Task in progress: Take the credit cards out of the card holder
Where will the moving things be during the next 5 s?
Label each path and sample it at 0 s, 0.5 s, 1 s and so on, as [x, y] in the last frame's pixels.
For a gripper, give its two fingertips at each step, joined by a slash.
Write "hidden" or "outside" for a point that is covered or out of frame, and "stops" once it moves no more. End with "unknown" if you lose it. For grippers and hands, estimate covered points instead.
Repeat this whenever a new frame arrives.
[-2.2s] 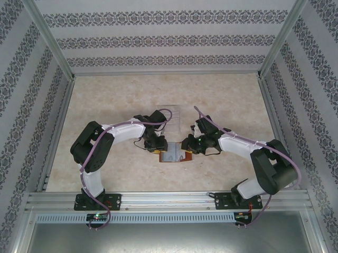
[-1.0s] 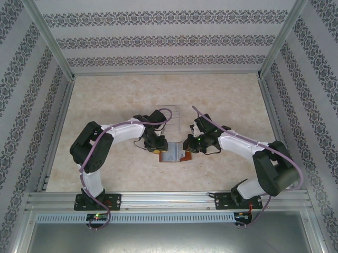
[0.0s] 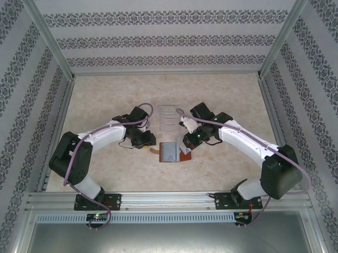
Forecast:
white patterned credit card: [184, 145] [180, 135] [176, 125] [172, 117] [171, 117] [171, 119] [171, 122] [171, 127] [171, 130] stops
robot's left gripper: [149, 146]/[154, 145] [141, 146]/[146, 144] [138, 147]/[143, 145] [137, 148]/[142, 146] [136, 149]/[141, 146] [136, 149]/[141, 147] [135, 149]/[141, 147] [135, 149]/[140, 147] [135, 149]/[140, 147] [135, 149]/[140, 147] [137, 147]/[142, 144]
robot's right gripper: [185, 144]/[186, 144] [184, 139]/[184, 139] [176, 126]/[176, 126] [172, 117]/[172, 117] [171, 117]/[171, 117] [172, 118]/[172, 118] [173, 120]/[173, 120] [173, 124]/[173, 124] [174, 128]/[174, 128] [173, 128]/[173, 126] [173, 125]/[173, 123]

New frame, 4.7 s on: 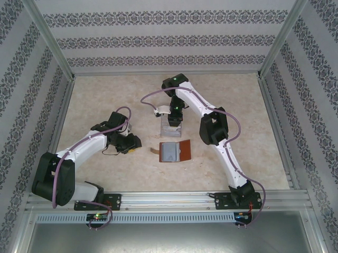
robot's left gripper: [135, 149]/[140, 147] [138, 144]/[143, 142] [148, 144]/[153, 142] [159, 148]/[162, 147] [161, 151]/[162, 150] [160, 151]/[161, 151] stops
robot's right gripper: [174, 128]/[174, 126] [173, 124]/[173, 123] [172, 127]/[172, 125] [176, 130]/[178, 129] [176, 135]/[177, 136] [172, 141]/[173, 141] [168, 145]/[171, 146] [163, 150]/[167, 151] [163, 151]/[167, 152] [166, 151]/[172, 152] [170, 151]/[178, 152]

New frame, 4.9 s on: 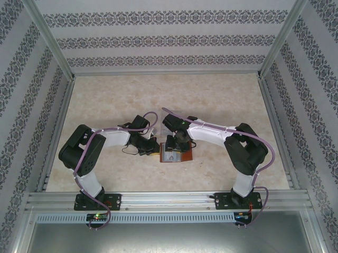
robot's left gripper: [159, 153]/[160, 153] [159, 153]/[160, 153] [159, 153]/[160, 153] [159, 153]/[159, 153] [159, 153]/[159, 153] [159, 153]/[160, 153] [159, 153]/[159, 153] [159, 151]/[160, 151] [162, 148]/[163, 148] [165, 150]/[165, 150] [165, 150]/[165, 150]
robot's right gripper: [169, 151]/[177, 152] [175, 150]/[184, 151] [178, 150]/[180, 150] [179, 150]/[179, 150] [184, 152]/[186, 152] [189, 152]/[192, 152] [190, 153]/[193, 153] [190, 150]/[194, 150] [181, 147]/[184, 147] [177, 148]/[180, 149] [173, 148]/[176, 149]

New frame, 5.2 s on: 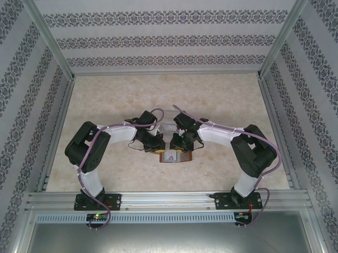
white patterned credit card: [170, 152] [171, 152] [172, 152] [173, 152] [172, 152] [172, 152] [172, 152] [175, 152] [179, 152] stops
robot's right gripper: [172, 149]/[176, 150] [174, 150]/[178, 151] [176, 150]/[180, 151] [177, 149]/[181, 150] [177, 151]/[181, 152] [176, 151]/[178, 152] [176, 151]/[177, 151] [180, 150]/[180, 150] [185, 151]/[185, 151] stops

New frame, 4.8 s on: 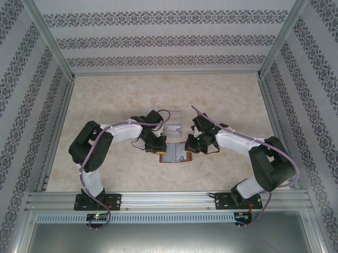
white patterned credit card: [181, 151] [180, 150] [179, 149] [177, 149] [177, 148] [178, 147] [178, 143] [177, 139] [176, 130] [174, 127] [173, 123]
robot's left gripper: [165, 153]/[165, 153] [165, 153]/[165, 153] [165, 153]/[165, 153] [165, 153]/[165, 153] [164, 153]/[165, 152] [162, 149]/[164, 149] [157, 152]/[158, 152] [155, 152]/[156, 152] [154, 152]/[156, 152] [152, 153]/[154, 153] [152, 153]/[153, 153]
robot's right gripper: [186, 150]/[187, 150] [186, 149]/[186, 149] [183, 147]/[183, 147] [180, 148]/[181, 149] [180, 148]/[181, 148] [181, 146]/[181, 146] [178, 143]/[178, 143] [178, 140]/[178, 140] [178, 129]/[178, 129] [176, 122]/[176, 122] [174, 121]/[174, 120]

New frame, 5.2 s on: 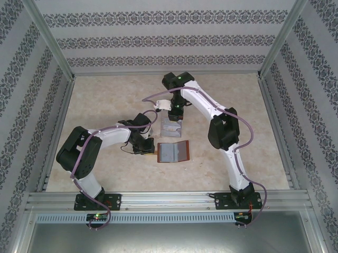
robot's right gripper: [174, 120]/[174, 120] [174, 123]/[174, 123] [173, 125]/[173, 125] [173, 128]/[173, 128] [173, 128]/[173, 127] [174, 130]/[174, 128] [176, 128]/[176, 125] [174, 126]/[176, 124] [170, 132]/[172, 132] [169, 143]/[170, 144] [164, 145]/[167, 146]

